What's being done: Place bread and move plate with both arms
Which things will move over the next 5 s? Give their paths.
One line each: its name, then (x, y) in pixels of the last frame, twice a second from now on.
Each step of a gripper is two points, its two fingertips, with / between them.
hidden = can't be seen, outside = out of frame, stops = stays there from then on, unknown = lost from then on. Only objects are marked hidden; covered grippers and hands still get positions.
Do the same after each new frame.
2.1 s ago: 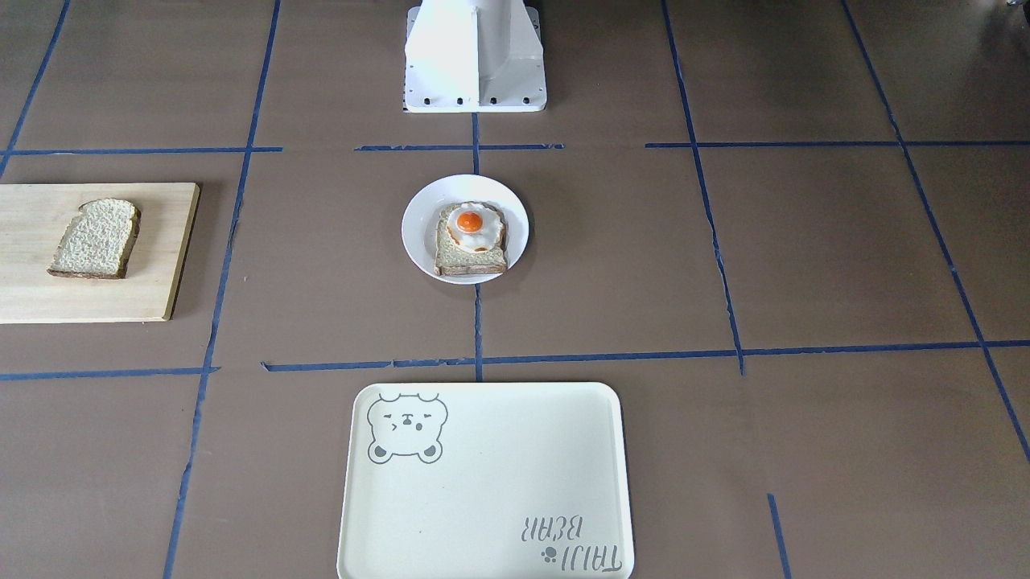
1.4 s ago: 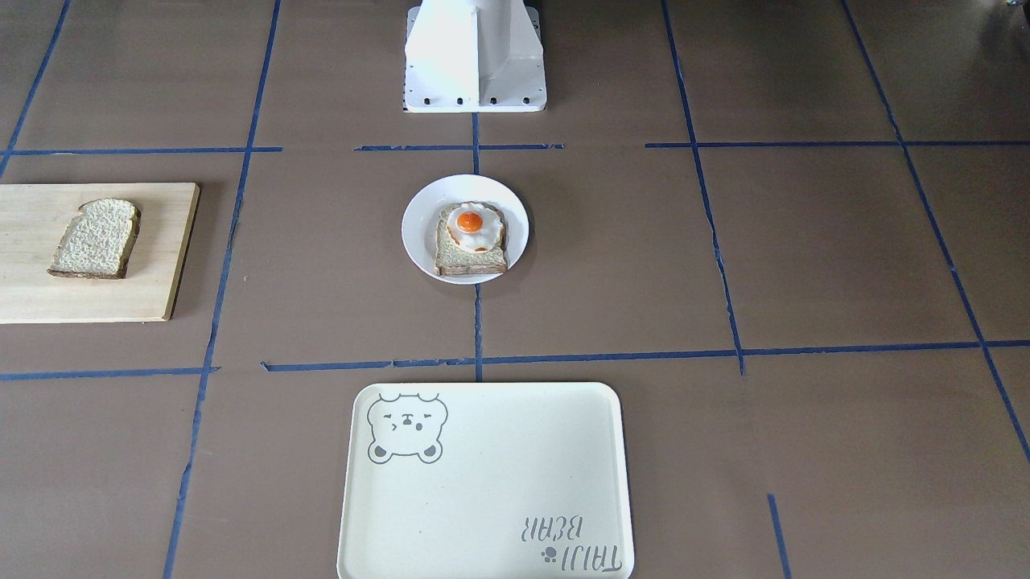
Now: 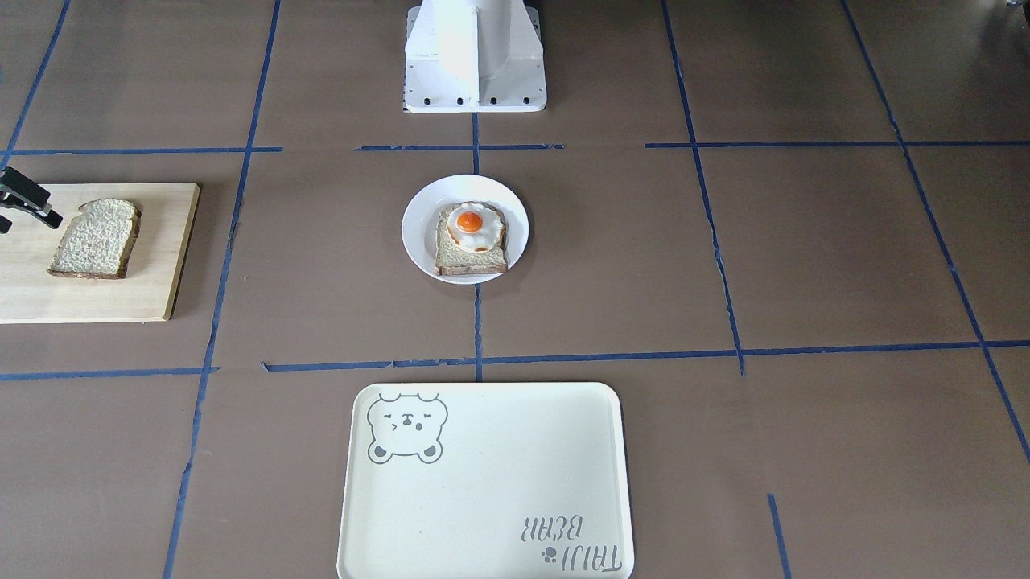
plain bread slice: (97, 238) (97, 238) (97, 238) (100, 238) (109, 238) (138, 232) (182, 225) (289, 225) (397, 225) (445, 226) (456, 226)
robot's right gripper: (58, 223)/(11, 228) (87, 221)/(44, 226) (101, 220)/(63, 225) (104, 222)/(78, 226) (96, 225)/(94, 226) (106, 218)/(103, 219) (142, 212)/(141, 213) (239, 227)/(237, 228) (373, 221)/(371, 221) (435, 205)/(433, 206) (443, 212)/(442, 213)

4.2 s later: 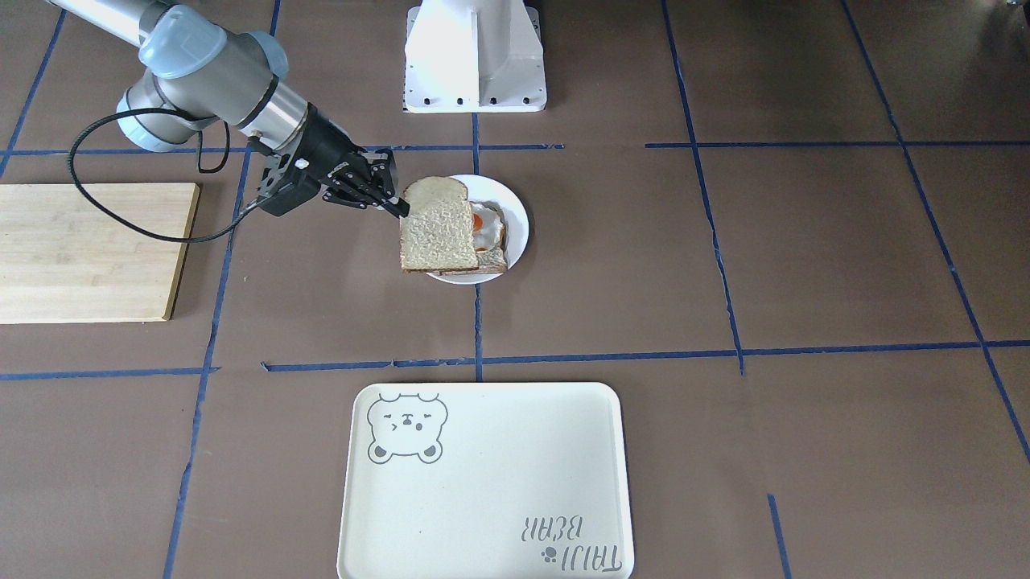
plain bread slice: (438, 225) (449, 226) (460, 226) (471, 227) stops
robot's left gripper: outside outside outside outside outside outside outside/(992, 196) (899, 223)/(853, 208) (761, 212)/(725, 197) (635, 205)/(601, 188) (561, 192)/(530, 175)
robot's right gripper: (404, 213)/(403, 214) (442, 208)/(440, 208) (442, 214)/(441, 215) (445, 216)/(434, 220) (421, 236)/(375, 244) (304, 285)/(246, 292) (104, 294)/(32, 314) outside outside stops

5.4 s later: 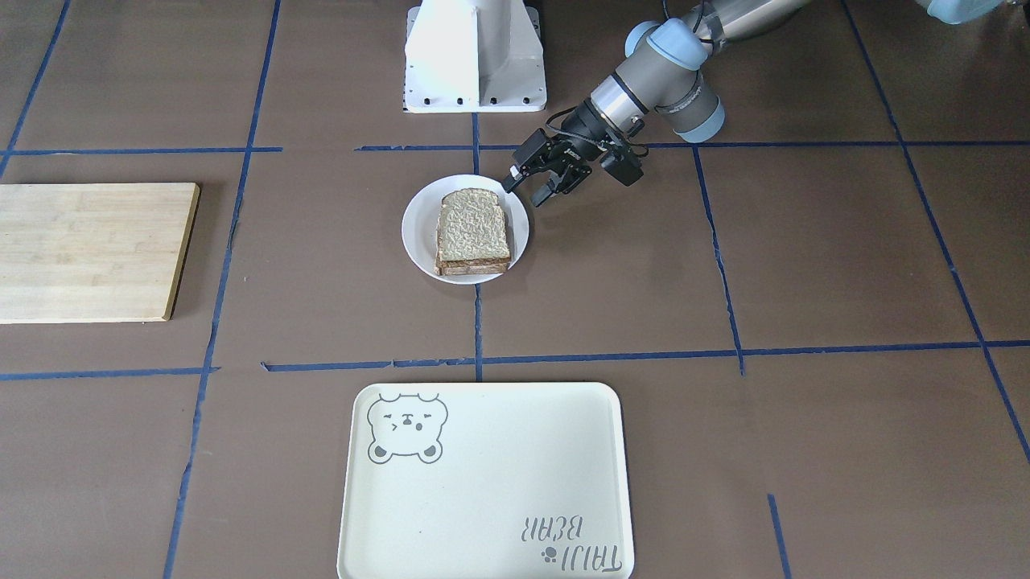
plain bread slice: (472, 227) (472, 227) (471, 227) (465, 225) (459, 223) (452, 220) (469, 293) (485, 367) (502, 441) (501, 459) (499, 469)
white round plate: (465, 228) (465, 228) (465, 228) (460, 226) (455, 223) (451, 220) (465, 290) (480, 362) (494, 434) (492, 451) (488, 463)
bread slice with fried egg: (472, 238) (472, 238) (471, 238) (466, 235) (461, 233) (456, 230) (471, 301) (487, 375) (504, 448) (503, 464) (500, 475)
robot's left gripper: (533, 202)/(505, 187) (528, 209)/(505, 198) (520, 215)/(500, 206) (510, 214)/(503, 211) (505, 210)/(503, 209) (499, 198)/(498, 197) (509, 208)/(509, 207) (527, 291)/(526, 291) (536, 380)/(535, 381) (524, 416)/(523, 416) (527, 418)/(520, 422)

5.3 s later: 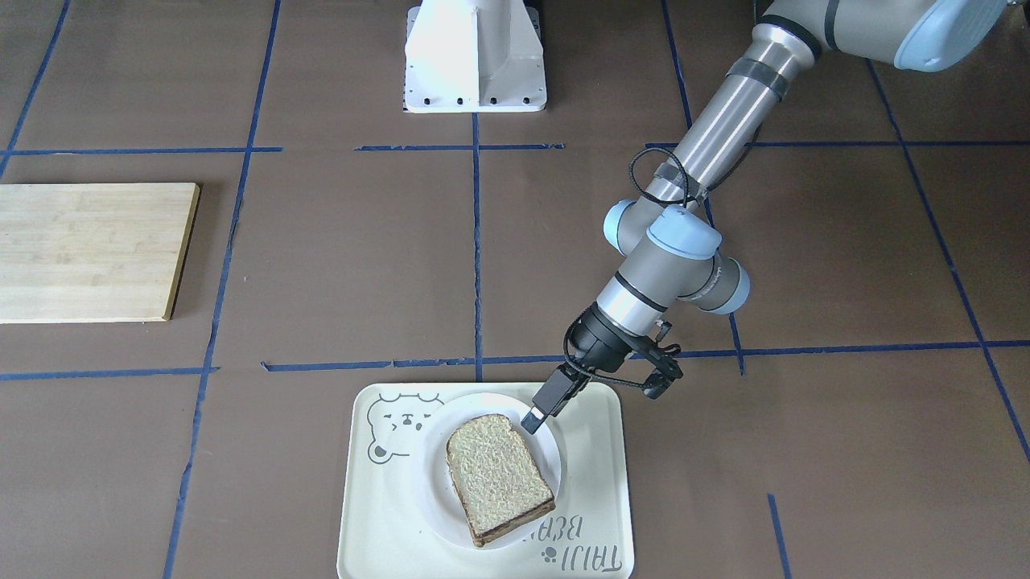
robot's left gripper: (547, 413)/(527, 427) (586, 362)/(545, 376) (668, 288)/(608, 291) (789, 244)/(722, 238) (981, 233)/(908, 219) outside/(1021, 177) outside/(1028, 145) outside/(1021, 142) stops

